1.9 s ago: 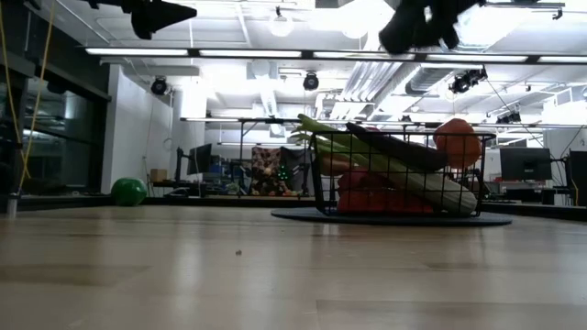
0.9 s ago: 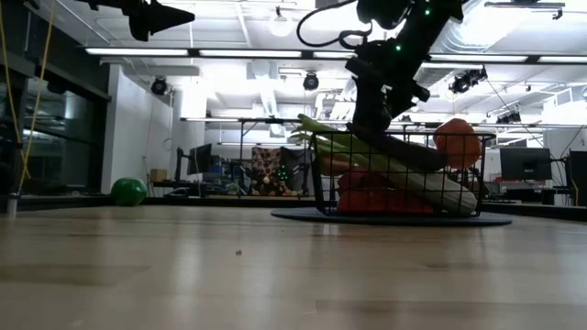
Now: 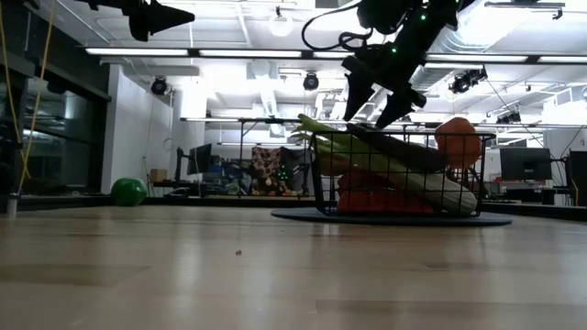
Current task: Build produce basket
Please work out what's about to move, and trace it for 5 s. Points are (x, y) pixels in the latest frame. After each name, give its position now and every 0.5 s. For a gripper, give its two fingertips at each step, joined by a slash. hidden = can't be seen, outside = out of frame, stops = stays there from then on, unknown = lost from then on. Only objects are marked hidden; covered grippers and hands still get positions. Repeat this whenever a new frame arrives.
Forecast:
robot's left gripper: (195, 17)/outside (195, 17)/outside (196, 18)/outside (196, 17)/outside (196, 17)/outside (196, 18)/outside (196, 18)/outside (174, 68)/(199, 54) (139, 123)/(172, 125) (112, 152)/(150, 151) (112, 174)/(146, 171)
robot's right gripper: (347, 120)/(375, 130) (362, 89)/(386, 103) (383, 4)/(379, 46) outside/(382, 30) outside/(381, 28) outside/(381, 20) outside/(381, 19) outside/(381, 20) outside/(382, 31) outside/(382, 35) outside/(384, 42)

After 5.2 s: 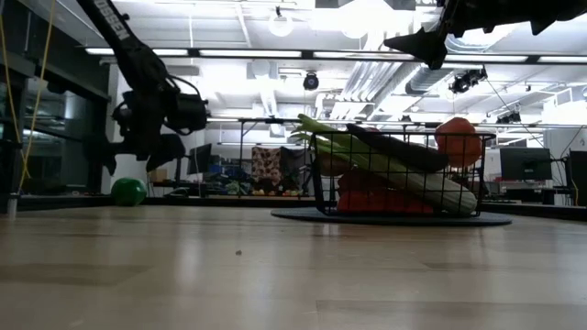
robot's left gripper: (111, 173)/(144, 169) (104, 184)/(138, 185) (107, 191)/(130, 191) (111, 197)/(117, 198) (128, 201)/(129, 201) (154, 207)/(154, 207) (161, 158)/(163, 158) (139, 151)/(153, 153) (139, 159)/(147, 161) (144, 163)/(144, 163) (177, 149)/(177, 149)
robot's right gripper: outside/(384, 43) outside/(384, 43) (392, 3)/(385, 48) (392, 4)/(385, 48) (393, 5)/(385, 49) (393, 7)/(386, 50) (393, 8)/(386, 50) (393, 10)/(386, 53) (394, 17)/(389, 60) (396, 23)/(392, 67) (397, 25)/(393, 69)

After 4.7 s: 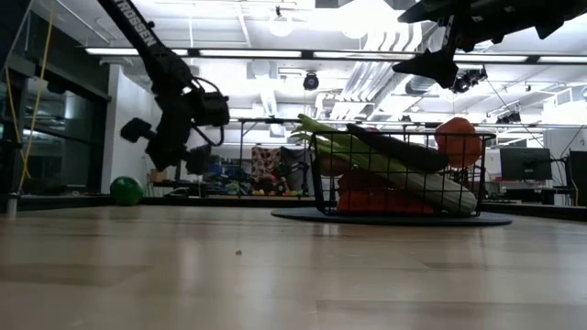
green lime: (127, 191) (127, 191) (127, 191) (127, 191) (127, 191) (127, 191) (103, 189) (53, 190) (9, 187) (19, 188) (33, 188)
robot's left gripper: (157, 168)/(157, 168) (162, 139)/(162, 139) (127, 166)/(127, 166) (123, 167)/(123, 167) (135, 170)/(135, 170) (124, 166)/(124, 166) (134, 185)/(134, 185) (182, 151)/(182, 151) (192, 97)/(192, 97) (87, 127)/(87, 127) (107, 139)/(110, 145)
robot's right gripper: (397, 24)/(393, 69) (397, 25)/(393, 69) (397, 26)/(393, 70) (398, 28)/(395, 72) (403, 18)/(397, 67) (416, 5)/(405, 62) (417, 2)/(408, 61) (414, 6)/(407, 63) (415, 8)/(408, 64) (407, 21)/(409, 74) (414, 45)/(420, 93)

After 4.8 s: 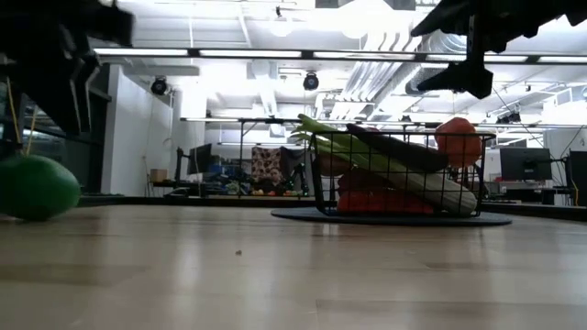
green lime: (33, 188) hidden (0, 187) hidden hidden (1, 188) (4, 188) (12, 183) (20, 178) (167, 38) hidden
robot's left gripper: (104, 133)/(102, 139) (92, 144)/(99, 148) (92, 144)/(93, 148) (94, 154)/(86, 165) (77, 159)/(65, 165) (51, 163)/(8, 171) (34, 195)/(2, 213) (68, 189)/(37, 212) (60, 185)/(37, 200) (179, 61)/(184, 50) outside
robot's right gripper: (411, 37)/(416, 87) (416, 46)/(422, 94) (415, 47)/(422, 95) (409, 52)/(421, 97) (409, 52)/(422, 98) (410, 52)/(422, 98) (410, 52)/(422, 98) (409, 53)/(422, 98) (410, 55)/(423, 100) (408, 56)/(421, 99) (396, 9)/(397, 55)

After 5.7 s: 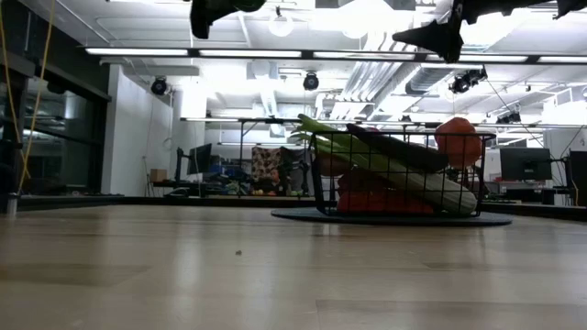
green lime: (247, 0) (282, 11) (309, 14) (314, 14) (314, 14) (314, 14) (315, 14) (333, 21) (351, 27) (368, 33) (367, 39)
robot's left gripper: (256, 3)/outside (287, 21)/outside (317, 28)/outside (319, 26)/outside (319, 26)/outside (319, 25)/outside (319, 25)/outside (325, 38)/(332, 11) (366, 48)/(376, 23) (367, 46)/(377, 22) (360, 48)/(374, 24)
robot's right gripper: outside/(392, 38) (366, 6)/(369, 48) (357, 2)/(360, 44) (356, 6)/(361, 49) (356, 5)/(360, 48) outside/(358, 44) outside/(356, 39) outside/(356, 34) outside/(356, 37) (361, 3)/(357, 38) (360, 10)/(358, 38)

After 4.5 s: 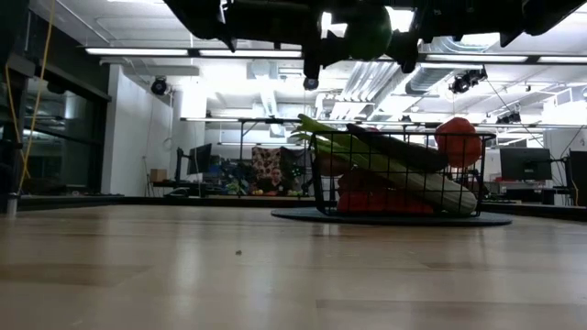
green lime: (368, 33) (367, 38) (374, 41) (394, 64) (406, 89) (407, 105) (409, 121) (410, 129) (411, 131) stops
robot's left gripper: (367, 46)/(377, 22) (361, 47)/(374, 24) (358, 48)/(374, 28) (306, 26)/(319, 4) (258, 18)/outside (239, 5)/outside outside outside outside outside outside
robot's right gripper: (362, 1)/(357, 38) (360, 10)/(358, 37) (361, 16)/(359, 41) (382, 30)/(385, 48) (385, 83)/(394, 88) (381, 110)/(391, 111) (389, 121)/(399, 121) (388, 121)/(401, 121) (401, 53)/(408, 75) (405, 19)/(405, 49) (418, 6)/(417, 8)

